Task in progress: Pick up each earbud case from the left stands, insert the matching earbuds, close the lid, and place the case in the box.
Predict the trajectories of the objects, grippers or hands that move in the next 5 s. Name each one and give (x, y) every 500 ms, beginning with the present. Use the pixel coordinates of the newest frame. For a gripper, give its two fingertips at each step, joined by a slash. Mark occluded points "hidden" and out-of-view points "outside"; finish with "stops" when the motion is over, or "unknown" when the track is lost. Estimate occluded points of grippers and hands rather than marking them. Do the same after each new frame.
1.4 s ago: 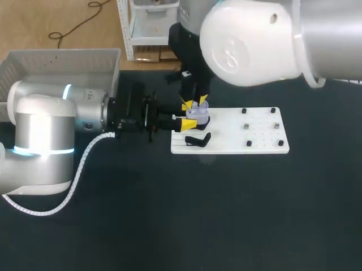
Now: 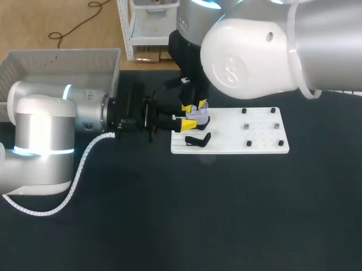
lavender earbud case: (197, 113) (197, 113) (197, 113) (197, 113) (197, 113) (197, 114) (193, 110) (177, 96) (138, 83) (99, 69) (76, 62)
robot's left gripper: (196, 114)/(196, 121) (196, 114)/(196, 121) (196, 114)/(196, 121) (196, 114)/(196, 121) (196, 114)/(196, 121) (196, 114)/(196, 121) (196, 114)/(196, 121) (178, 94)/(178, 101) (114, 69)/(117, 74) (69, 63)/(75, 67) (65, 60)/(77, 68)
robot's right gripper: (190, 110)/(196, 108) (190, 110)/(196, 108) (183, 107)/(200, 101) (192, 89)/(229, 84) (199, 95)/(235, 91) (202, 103)/(238, 99) (201, 84)/(239, 78) (219, 80)/(258, 73) (225, 85)/(263, 77) stops

